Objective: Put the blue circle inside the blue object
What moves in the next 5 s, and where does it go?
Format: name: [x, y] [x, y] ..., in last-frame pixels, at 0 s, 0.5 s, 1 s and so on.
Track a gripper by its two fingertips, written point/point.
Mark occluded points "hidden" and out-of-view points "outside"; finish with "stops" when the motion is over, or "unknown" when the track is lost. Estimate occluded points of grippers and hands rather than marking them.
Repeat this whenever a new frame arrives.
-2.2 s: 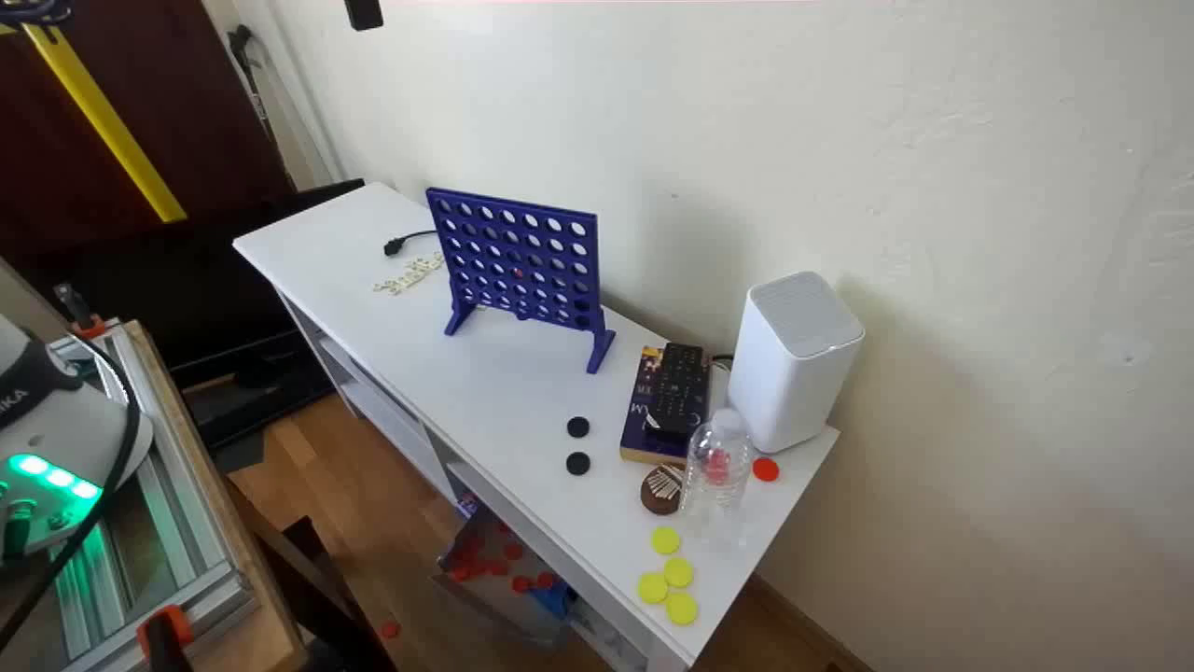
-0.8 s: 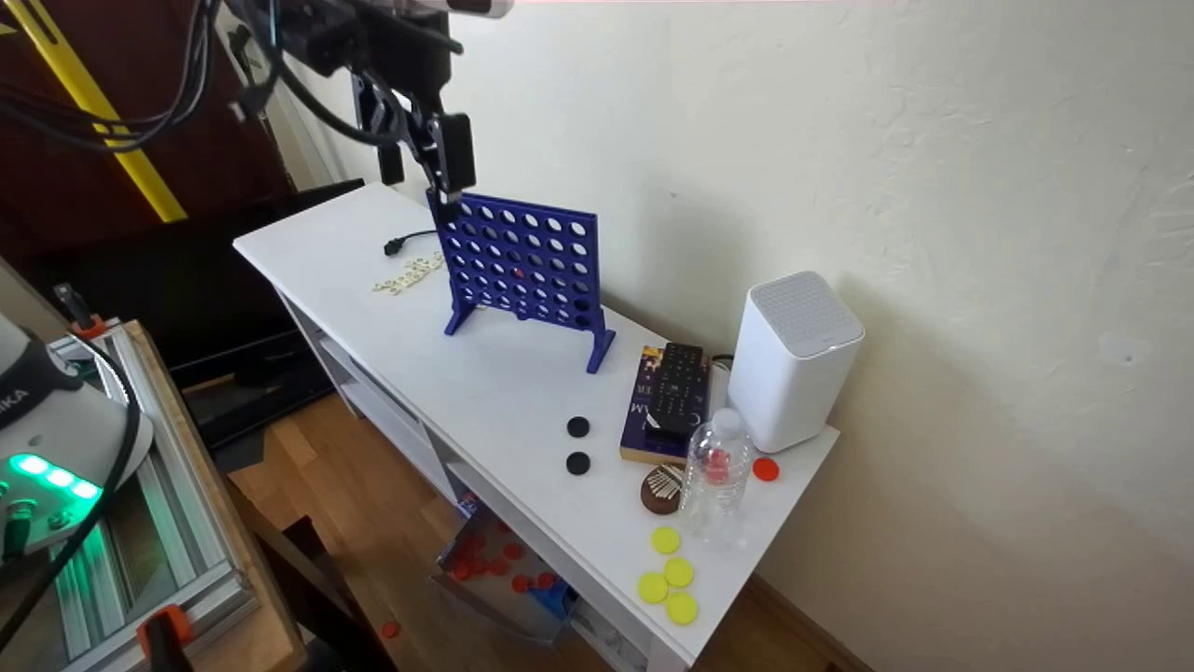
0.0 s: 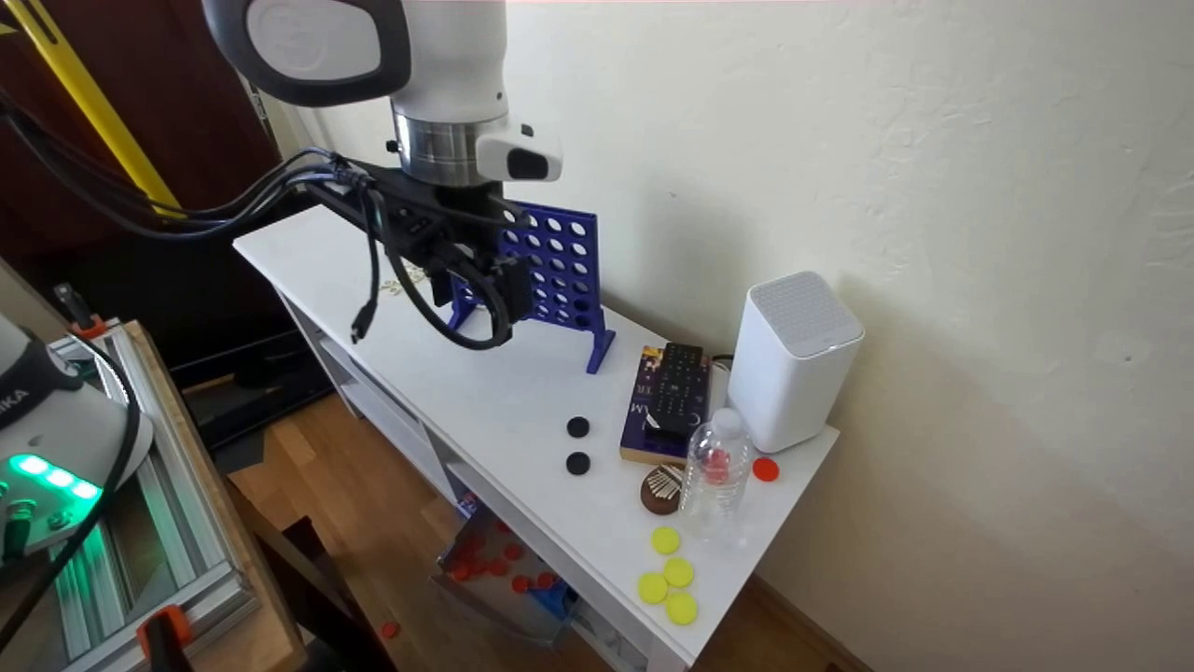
gripper: [501, 342]/[447, 306] [500, 339]/[448, 303] [530, 366]/[482, 329] [576, 406]/[529, 369] [594, 421]/[549, 384] [599, 429]/[556, 392] [597, 436]/[555, 399] [592, 437]/[558, 407] [589, 433]/[564, 412] [584, 434]/[563, 417] [575, 427]/[573, 426]

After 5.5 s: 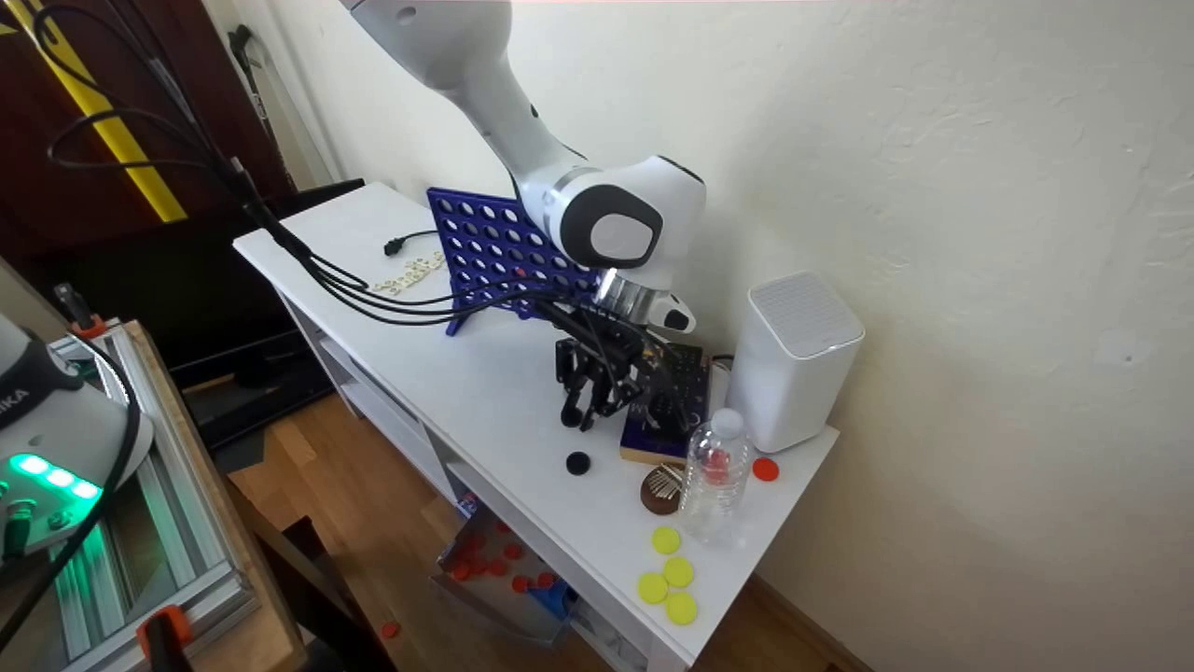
dark round disc: [571, 416] [571, 416] [571, 416] [574, 418] [576, 420] [577, 420] [578, 420] [578, 420] [584, 410] [582, 391] [575, 351]
gripper: [584, 432]/[567, 419] [598, 435]/[558, 404] [599, 433]/[556, 400] [587, 432]/[566, 415] [586, 429]/[570, 417] [591, 432]/[562, 410] [586, 430]/[570, 418] [587, 430]/[571, 417] [596, 420]/[578, 409] [586, 400]/[568, 390] [583, 362]/[561, 355]

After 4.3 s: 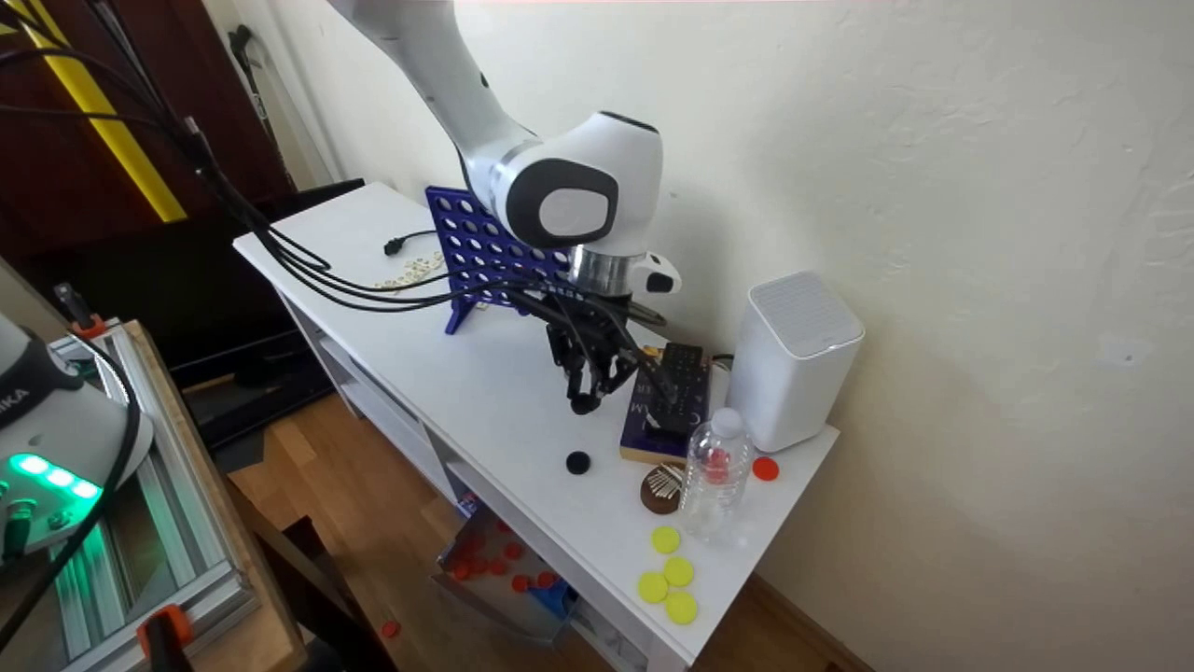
dark round disc: [584, 401] [579, 379] [571, 317] [565, 274] hidden hidden hidden hidden hidden hidden hidden
gripper: [592, 410]/[574, 400] [587, 384]/[566, 376] [574, 327]/[551, 321] [572, 266]/[549, 261] [567, 237]/[544, 232] [574, 213]/[551, 208] [577, 201]/[553, 197] [580, 193]/[557, 189] stops

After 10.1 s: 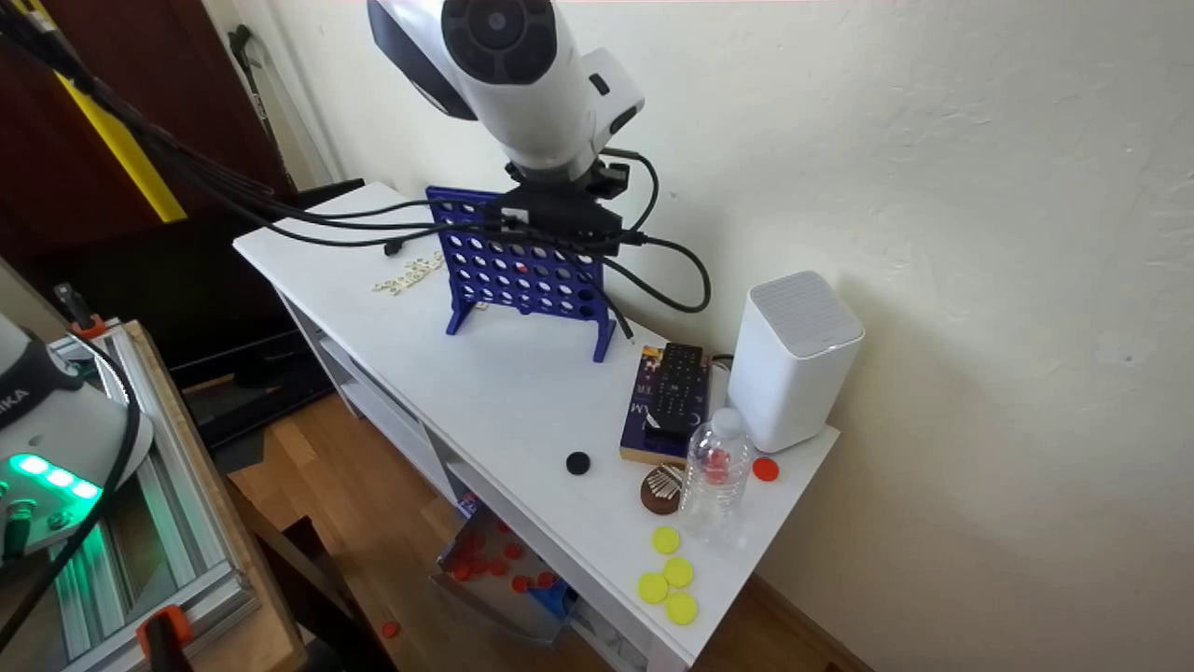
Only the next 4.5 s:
gripper: [591, 203]/[568, 201] [590, 207]/[567, 204] [595, 209]/[553, 204] [603, 211]/[539, 203] [603, 202]/[538, 195] [599, 175]/[532, 170] [598, 177]/[527, 171] [581, 200]/[508, 187] [568, 233]/[491, 220] [546, 268]/[467, 251]

